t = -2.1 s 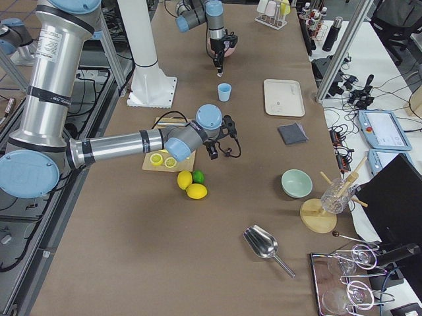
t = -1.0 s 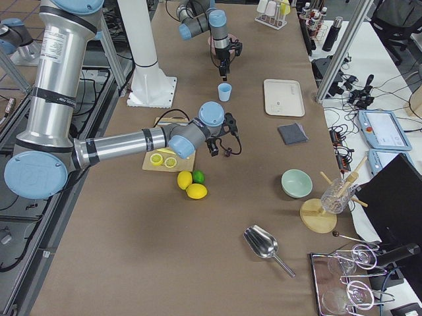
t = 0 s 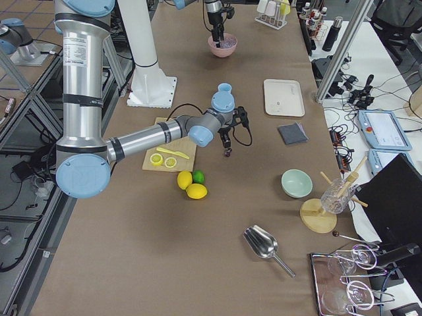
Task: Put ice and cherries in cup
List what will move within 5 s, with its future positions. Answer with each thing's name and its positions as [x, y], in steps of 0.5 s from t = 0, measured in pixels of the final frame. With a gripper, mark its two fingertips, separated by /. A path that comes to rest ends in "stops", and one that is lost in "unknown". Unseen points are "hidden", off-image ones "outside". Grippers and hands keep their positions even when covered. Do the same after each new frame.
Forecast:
dark red cherries: [228, 153] [228, 153] [228, 153] [228, 153] [229, 153] [226, 141] [221, 117] [216, 93] [215, 82] [218, 85] [222, 88]
robot's left gripper: [222, 42]/[218, 48] [223, 28]/[219, 35] [224, 26]/[219, 33] [224, 26]/[220, 33] [224, 27]/[220, 34] [225, 26]/[220, 33] [231, 18]/[225, 25] [240, 7]/[233, 14] [239, 3]/[232, 11] outside/[229, 7] outside/[229, 6]
robot's right gripper: [219, 129]/[225, 145] [229, 133]/[235, 147] [227, 142]/[232, 151] [228, 148]/[231, 153] [230, 151]/[230, 151] [233, 142]/[233, 142] [230, 108]/[230, 108] [220, 80]/[220, 80] [214, 78]/[214, 78] [218, 80]/[218, 80] [224, 82]/[224, 82]

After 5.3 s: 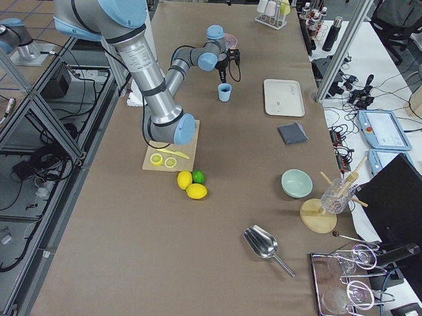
robot's left gripper: outside/[229, 6] outside/[231, 6] outside outside outside outside outside stops
robot's right gripper: [224, 81]/[224, 84] [229, 80]/[230, 92] [239, 103]/[243, 118] [233, 151]/[240, 169] [225, 185]/[233, 207] [221, 192]/[228, 215] [220, 195]/[227, 218] [219, 196]/[226, 219] [216, 199]/[222, 223] [212, 202]/[217, 226] [211, 199]/[217, 223]

